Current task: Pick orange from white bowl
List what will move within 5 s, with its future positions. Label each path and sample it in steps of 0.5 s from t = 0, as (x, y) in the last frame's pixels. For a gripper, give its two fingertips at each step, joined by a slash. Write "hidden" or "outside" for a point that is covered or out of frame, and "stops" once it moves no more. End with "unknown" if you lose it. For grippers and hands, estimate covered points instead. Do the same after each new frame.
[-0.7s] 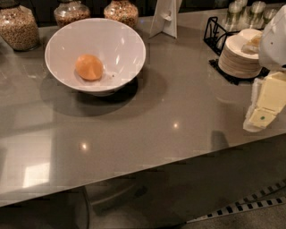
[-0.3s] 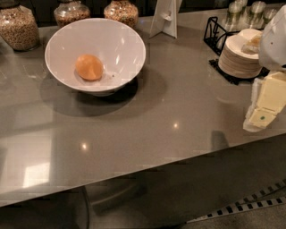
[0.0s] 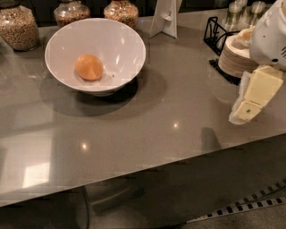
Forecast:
robot gripper with cream fingers: (239, 122)/(234, 116) (191, 97)/(187, 92) (156, 83)/(152, 78) (136, 76)/(133, 71) (129, 75)/(127, 70) (120, 72)/(119, 68) (113, 70)/(113, 66) (104, 72)/(105, 67) (99, 76)/(100, 70) (96, 78)/(98, 72) (95, 79)/(97, 72)

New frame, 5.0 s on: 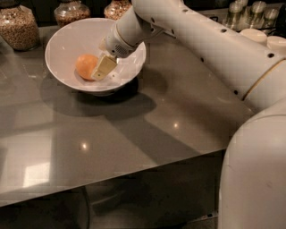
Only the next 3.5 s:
orange: (89, 68) (89, 68) (88, 67) (88, 67) (88, 67) (88, 67) (89, 63) (90, 59)
robot gripper with cream fingers: (95, 79)/(97, 72) (92, 81)/(93, 72) (88, 80)/(90, 69) (88, 80)/(90, 68) (88, 81)/(90, 68) (88, 81)/(90, 68) (89, 77)/(91, 65) (90, 73)/(92, 61)

